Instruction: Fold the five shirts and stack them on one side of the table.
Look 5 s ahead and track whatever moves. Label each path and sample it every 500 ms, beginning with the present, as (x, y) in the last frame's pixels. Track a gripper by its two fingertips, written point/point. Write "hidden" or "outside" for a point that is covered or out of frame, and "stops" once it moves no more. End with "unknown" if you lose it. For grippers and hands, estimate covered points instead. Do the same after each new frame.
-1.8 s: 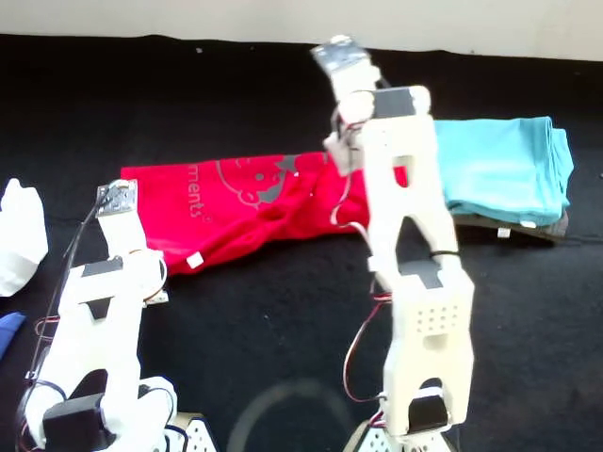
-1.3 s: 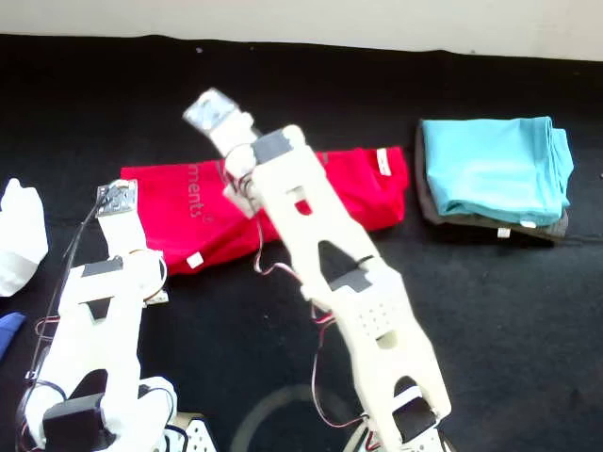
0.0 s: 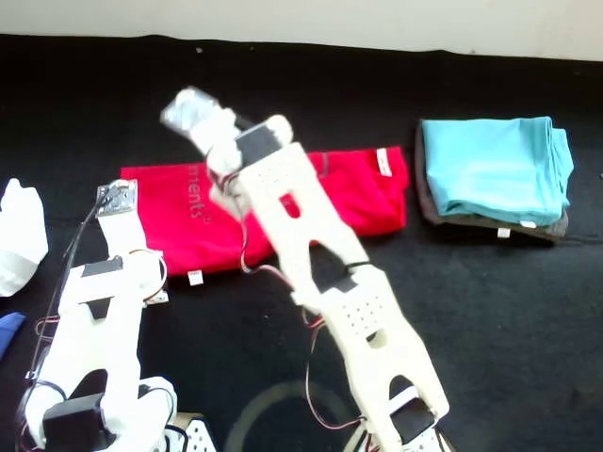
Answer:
right gripper: (243, 218)/(251, 215) (276, 218)/(283, 214) (308, 217)/(316, 214) (326, 213)/(333, 210) (320, 208)/(327, 205) (313, 209)/(321, 206) (301, 209)/(309, 206) (281, 224)/(289, 220) (267, 241)/(275, 237) (265, 243)/(273, 239) (264, 227)/(272, 223)

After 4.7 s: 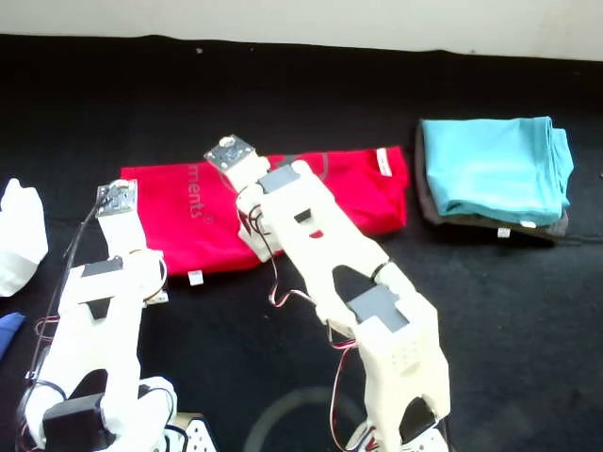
red printed shirt: (253, 208) (253, 208) (253, 208) (253, 208) (253, 208) (253, 208) (253, 208) (234, 212) (216, 215) (198, 218) (239, 205)
left gripper: (143, 269)/(151, 268) (141, 268)/(151, 266) (138, 256)/(157, 248) (135, 243)/(163, 230) (126, 224)/(163, 211) (104, 235)/(149, 228) (119, 230)/(154, 225) (114, 220)/(140, 216) (110, 210)/(126, 206) (106, 200)/(112, 197) (219, 189)/(224, 190)
right gripper: (266, 248)/(273, 244) (263, 213)/(270, 209) (289, 213)/(296, 210) (315, 214)/(322, 211) (327, 221)/(334, 218) (327, 221)/(334, 218) (327, 221)/(334, 218) (349, 241)/(357, 239) (372, 260)/(379, 259) (394, 280)/(401, 279) (396, 316)/(403, 315)

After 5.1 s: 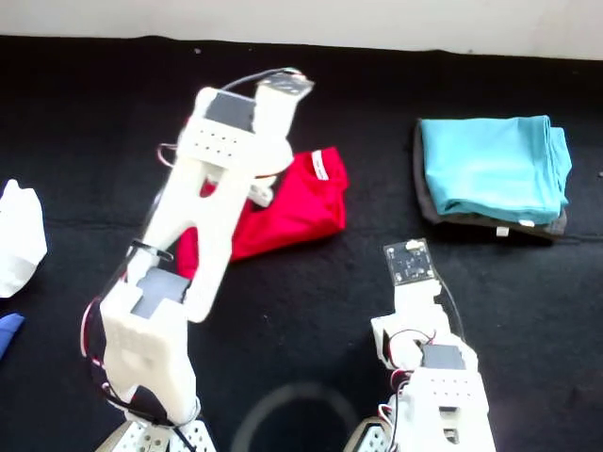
red printed shirt: (248, 202) (270, 195) (273, 196) (276, 202) (276, 202) (276, 202) (276, 202) (276, 202) (278, 204) stops
left gripper: (243, 188)/(249, 190) (286, 182)/(292, 184) (296, 180)/(303, 183) (287, 168)/(315, 177) (228, 167)/(256, 172) (127, 200)/(158, 200) (111, 285)/(133, 282) (128, 302)/(143, 300) (132, 305)/(145, 303) stops
right gripper: (396, 323)/(403, 322) (396, 323)/(403, 322) (396, 323)/(403, 322) (396, 323)/(403, 322) (396, 323)/(403, 322) (396, 323)/(403, 322) (406, 296)/(416, 295) (350, 230)/(372, 226) (333, 214)/(360, 209) (327, 210)/(357, 204) (319, 207)/(346, 202)

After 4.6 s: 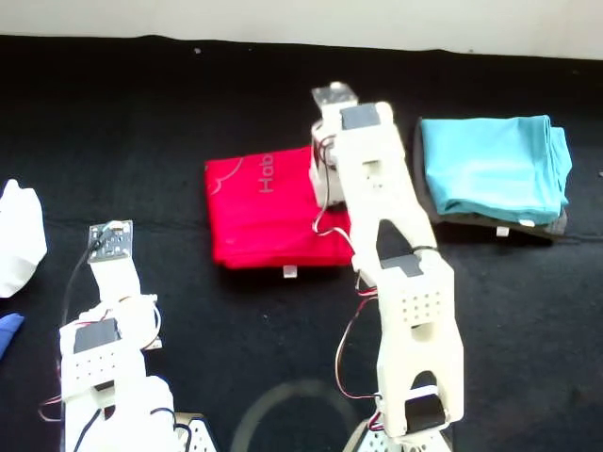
red printed shirt: (281, 207) (280, 206) (278, 204) (277, 202) (312, 180) (400, 137) (471, 131) (494, 148) (497, 147) (500, 151) (501, 152)
right gripper: (326, 209)/(356, 203) (317, 206)/(343, 201) (309, 203)/(330, 199) (301, 200)/(318, 197) (335, 181)/(344, 180) (410, 150)/(418, 150) (479, 148)/(486, 149) (511, 156)/(518, 157) (517, 152)/(525, 153) (526, 147)/(533, 148) (527, 144)/(538, 145)

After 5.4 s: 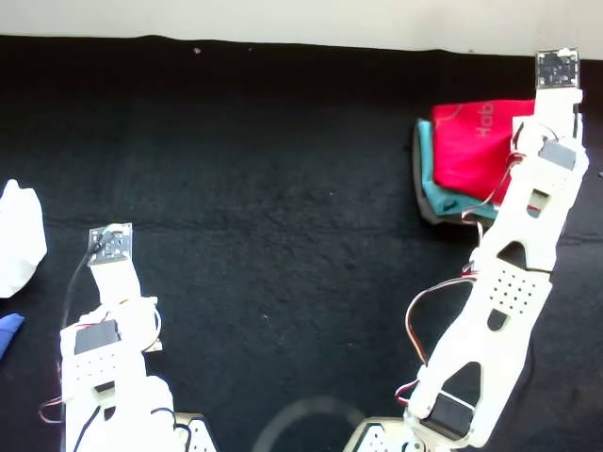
white printed shirt: (15, 238) (15, 238) (15, 238) (15, 238) (15, 238) (15, 238) (15, 238) (18, 221) (75, 197) (148, 221) (168, 249)
left gripper: (132, 307)/(145, 305) (132, 307)/(145, 305) (121, 305)/(136, 302) (66, 296)/(89, 287) (28, 288)/(63, 274) (14, 269)/(46, 257) (15, 253)/(31, 246) (46, 215)/(54, 210) (130, 193)/(138, 193) (193, 254)/(202, 258) (166, 307)/(183, 311)
right gripper: (523, 153)/(542, 155) (537, 147)/(558, 152) (540, 132)/(562, 138) (516, 133)/(541, 138) (462, 179)/(489, 179) (430, 237)/(456, 234) (430, 253)/(456, 249) (430, 259)/(456, 255) (451, 257)/(475, 258) (474, 253)/(498, 259) (410, 235)/(434, 237)

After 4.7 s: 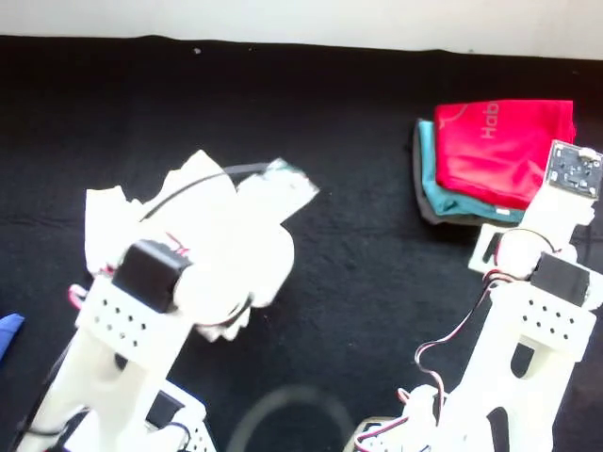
white printed shirt: (173, 243) (164, 254) (155, 265) (155, 265) (155, 261) (181, 209) (210, 198) (242, 215) (259, 225) (272, 234) (285, 242)
left gripper: (206, 295)/(216, 300) (139, 316)/(161, 319) (73, 337)/(106, 337) (74, 338)/(106, 338) (95, 332)/(104, 332) (91, 250)/(98, 249) (108, 228)/(115, 228) (139, 248)/(146, 249) (157, 261)/(164, 263) (171, 273)/(179, 275) (186, 284)/(193, 287)
right gripper: (481, 250)/(504, 258) (363, 225)/(388, 224) (246, 199)/(271, 189) (204, 204)/(231, 195) (224, 202)/(232, 198) (286, 157)/(293, 155) (312, 145)/(320, 143) (316, 154)/(323, 152) (334, 186)/(345, 184) (355, 224)/(371, 223) (377, 263)/(398, 261)

